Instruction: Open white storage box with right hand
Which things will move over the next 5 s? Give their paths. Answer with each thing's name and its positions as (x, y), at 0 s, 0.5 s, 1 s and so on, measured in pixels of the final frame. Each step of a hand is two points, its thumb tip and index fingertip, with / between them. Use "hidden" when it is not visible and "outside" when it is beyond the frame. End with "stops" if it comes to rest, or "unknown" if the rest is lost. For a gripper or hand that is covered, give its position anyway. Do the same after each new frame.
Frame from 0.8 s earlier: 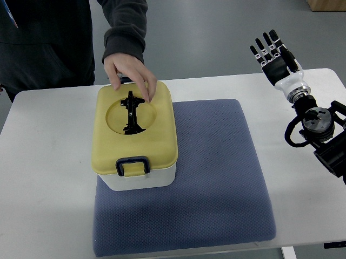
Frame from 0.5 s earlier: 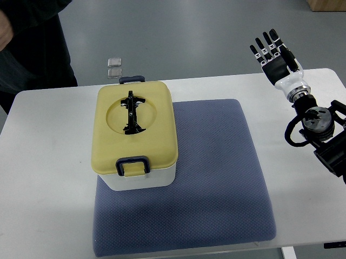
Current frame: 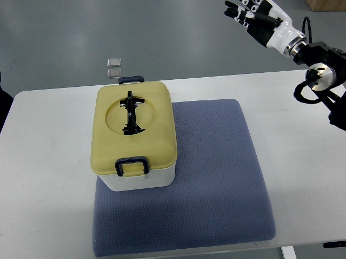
yellow lid with black handle: (134, 126) (134, 126) (134, 126) (134, 126) (134, 124) (135, 104) (154, 83) (193, 107) (233, 130) (232, 138) (229, 144)
right hand (white and black robot hand): (243, 16)/(226, 3) (178, 61)/(137, 28) (157, 96)/(108, 73) (151, 109)/(105, 92) (143, 104)/(114, 98) (143, 80)/(128, 87) (168, 59)/(153, 71) (210, 86)/(196, 91) (252, 114)/(238, 111) (243, 125)/(218, 112) (251, 93)/(234, 62)

